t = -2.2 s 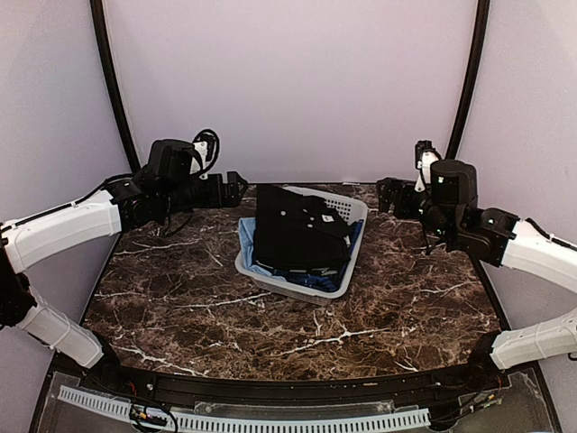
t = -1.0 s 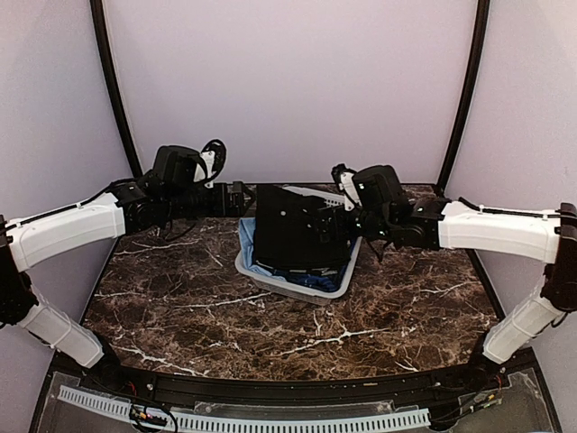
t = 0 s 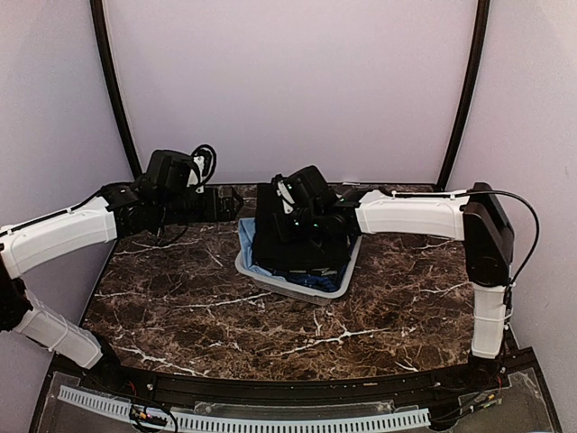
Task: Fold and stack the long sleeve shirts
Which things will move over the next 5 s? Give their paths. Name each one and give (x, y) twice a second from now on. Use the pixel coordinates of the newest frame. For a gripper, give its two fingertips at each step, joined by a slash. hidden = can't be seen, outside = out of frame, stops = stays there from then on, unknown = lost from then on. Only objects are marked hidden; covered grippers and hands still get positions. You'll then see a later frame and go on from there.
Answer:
black long sleeve shirt: (299, 230) (300, 229) (302, 226) (346, 193) (391, 159) (392, 177) (385, 202) (377, 208) (373, 213) (370, 221) (355, 242)
white plastic laundry basket: (302, 247) (302, 247) (302, 247) (302, 247) (302, 247) (263, 253) (211, 261) (157, 276) (142, 280) (123, 283) (105, 283)
black and white plaid shirt: (301, 244) (301, 244) (301, 244) (301, 244) (301, 244) (261, 254) (208, 267) (155, 279) (141, 282) (122, 284) (102, 284)
robot's left gripper: (208, 204)/(242, 202) (214, 205)/(247, 202) (217, 206)/(250, 203) (232, 207)/(263, 204) (297, 202)/(329, 199) (301, 226)/(331, 219) (208, 249)/(236, 234) (130, 262)/(154, 241) (180, 233)/(210, 220) (201, 277)/(233, 267) (183, 270)/(217, 261)
robot's right gripper: (277, 226)/(277, 226) (262, 222)/(294, 212) (277, 220)/(278, 220) (309, 180)/(310, 180) (383, 127)/(385, 127) (385, 147)/(387, 147) (373, 172)/(375, 172) (363, 182)/(365, 181) (361, 186)/(363, 186) (358, 193)/(360, 193) (337, 218)/(352, 214)

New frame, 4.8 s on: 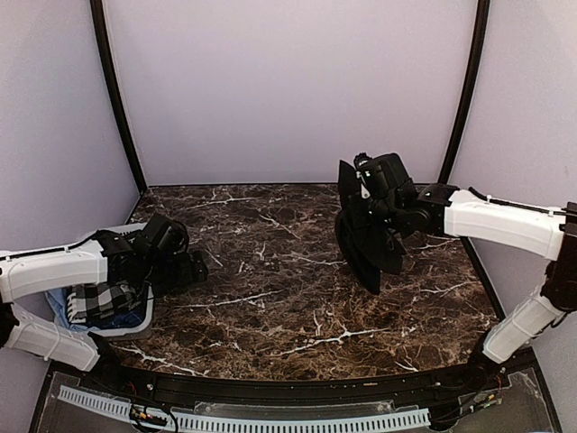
black long sleeve shirt: (368, 231) (328, 265) (328, 265) (328, 265) (328, 265) (327, 265) (325, 265) (324, 265) (322, 265) (320, 262) (319, 257)
robot's left gripper: (173, 281)/(207, 271) (222, 241)/(255, 236) (261, 246)/(293, 247) (266, 249)/(298, 251) (266, 248)/(298, 250) (269, 248)/(301, 250) (277, 250)/(308, 253) (278, 255)/(281, 255) (268, 244)/(268, 244) (267, 233)/(268, 233) (268, 225)/(269, 225)
robot's right gripper: (356, 204)/(357, 204) (326, 231)/(354, 224) (363, 270)/(380, 272) (357, 267)/(373, 272) (363, 275)/(377, 281) (362, 266)/(362, 266) (295, 231)/(295, 231) (285, 231)/(289, 233) (338, 221)/(358, 222) (339, 252)/(359, 245) (345, 231)/(345, 231)

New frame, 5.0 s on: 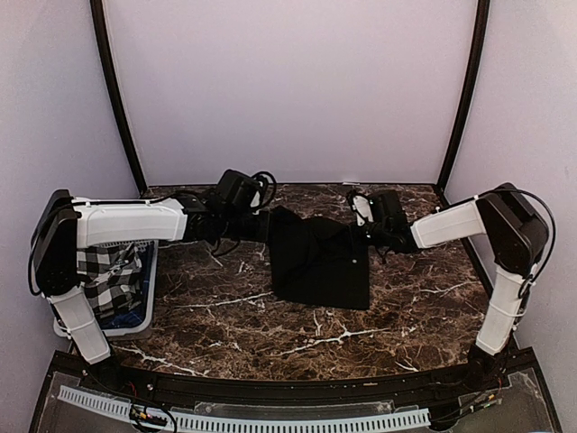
black long sleeve shirt: (319, 260) (316, 206) (360, 160) (343, 236) (342, 270) (345, 272) stops
robot's left gripper: (268, 226)/(269, 226) (274, 159)/(274, 159) (262, 89)/(262, 89) (263, 121)/(263, 121) (252, 210)/(268, 203) (247, 278)/(266, 278) (223, 308)/(245, 304) (245, 310)/(255, 308) (226, 229)/(227, 229) (231, 306)/(248, 300) (251, 315)/(261, 309)
robot's right gripper: (345, 232)/(345, 232) (369, 152)/(369, 152) (448, 52)/(448, 52) (389, 127)/(389, 127) (395, 192)/(401, 192) (379, 209)/(400, 208) (355, 265)/(375, 261) (342, 291)/(362, 286) (349, 316)/(367, 311) (347, 315)/(365, 310) (352, 319)/(370, 313)

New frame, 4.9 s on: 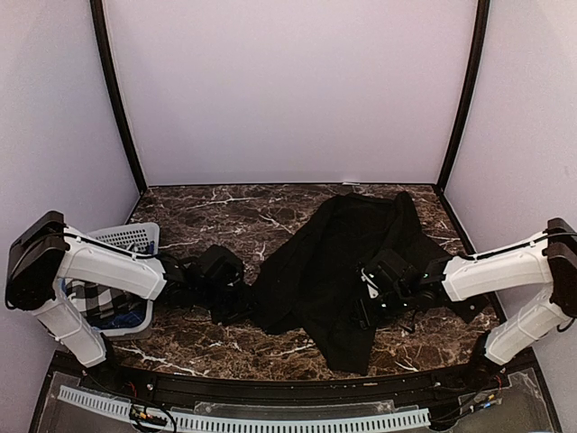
black long sleeve shirt: (345, 273) (347, 271) (347, 264) (344, 258) (336, 254) stops
robot's left gripper: (247, 315)/(262, 307) (233, 260)/(234, 260) (212, 180)/(212, 180) (188, 164)/(189, 164) (199, 169)/(220, 160) (230, 268)/(247, 265) (258, 309)/(274, 309) (283, 298)/(299, 298) (285, 298)/(296, 299) (275, 304)/(290, 306) (276, 306)/(290, 308)
robot's right gripper: (351, 318)/(368, 312) (352, 316)/(370, 311) (360, 310)/(378, 308) (373, 301)/(392, 302) (374, 275)/(397, 278) (342, 313)/(368, 305) (357, 331)/(361, 329) (360, 305)/(360, 305) (366, 281)/(366, 281) (344, 313)/(360, 307) (348, 346)/(362, 340)

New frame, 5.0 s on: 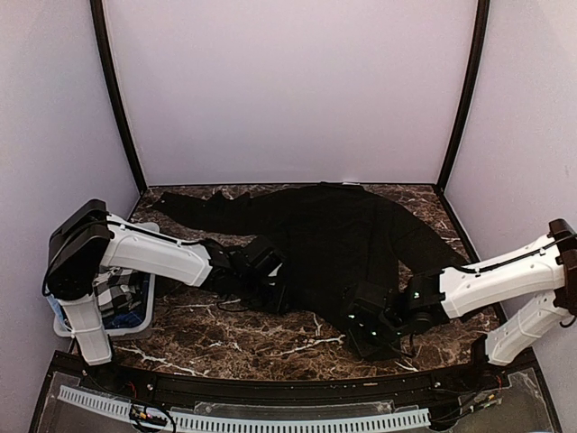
black long sleeve shirt: (333, 252) (333, 252) (329, 253) (325, 259) (320, 276) (320, 277) (320, 277) (315, 276) (307, 275) (301, 274) (301, 274)
robot's left gripper: (276, 306)/(291, 308) (286, 304)/(293, 305) (278, 296)/(279, 297) (241, 313)/(241, 313) (214, 340)/(234, 346) (245, 266)/(261, 263) (259, 256)/(266, 253) (242, 243)/(243, 243) (221, 242)/(231, 238) (220, 222)/(242, 215) (243, 235)/(265, 229)
robot's right gripper: (349, 346)/(362, 340) (355, 322)/(355, 322) (362, 301)/(362, 301) (361, 314)/(361, 314) (357, 340)/(374, 335) (332, 304)/(350, 300) (328, 285)/(346, 284) (334, 291)/(352, 290) (343, 288)/(360, 288) (375, 245)/(402, 256) (439, 252)/(455, 275)

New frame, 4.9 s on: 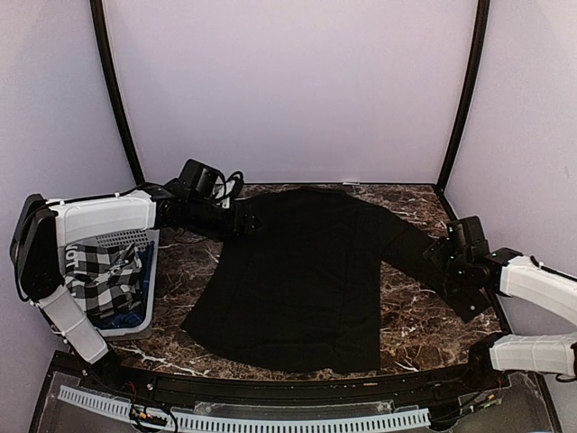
robot's left gripper: (243, 233)/(265, 228) (241, 233)/(263, 227) (241, 234)/(262, 229) (241, 233)/(262, 228) (241, 233)/(262, 228) (241, 233)/(262, 228) (241, 234)/(262, 228) (241, 234)/(262, 228) (243, 233)/(264, 227) (255, 227)/(271, 219) (274, 236)/(288, 229)
robot's right gripper: (429, 251)/(447, 273) (467, 265)/(478, 291) (468, 283)/(478, 307) (470, 291)/(474, 296) (475, 281)/(475, 281) (465, 272)/(480, 287) (464, 277)/(477, 287) (471, 279)/(471, 279) (474, 205)/(475, 205) (359, 209)/(359, 209) (307, 214)/(308, 214)

